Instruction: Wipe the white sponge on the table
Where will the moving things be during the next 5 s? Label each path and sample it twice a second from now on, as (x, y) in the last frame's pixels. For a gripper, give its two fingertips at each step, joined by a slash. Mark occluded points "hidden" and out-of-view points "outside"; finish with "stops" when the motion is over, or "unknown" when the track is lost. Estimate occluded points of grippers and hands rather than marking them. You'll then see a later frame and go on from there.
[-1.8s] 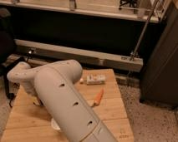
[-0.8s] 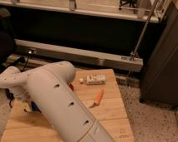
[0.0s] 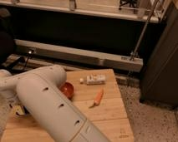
white and blue sponge: (23, 110) hidden hidden hidden (16, 93) (26, 91) (36, 89) (40, 88) (42, 91) (44, 98) (42, 105)
robot's right gripper: (23, 113)/(25, 106) (21, 113)/(22, 106) (19, 111)/(21, 105) (18, 107)/(19, 101) (21, 100)/(23, 95) (31, 94)/(33, 89) (37, 91)/(40, 86) (39, 90)/(43, 86) (41, 93)/(44, 89) (41, 100)/(45, 95) (38, 108)/(41, 102)

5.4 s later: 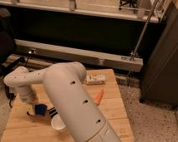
white and blue sponge: (38, 110) (30, 112) (24, 114) (19, 112) (17, 109) (19, 105) (22, 101) (26, 98) (31, 97) (36, 98) (40, 99)
robot's right gripper: (34, 113)/(36, 107) (25, 117)/(27, 110) (20, 118)/(21, 112) (18, 115)/(19, 110) (16, 112)/(17, 106) (18, 106)/(19, 104) (23, 100)/(24, 99) (27, 98)/(28, 96) (33, 95)/(33, 94) (36, 94)/(37, 93) (38, 99)/(39, 98)

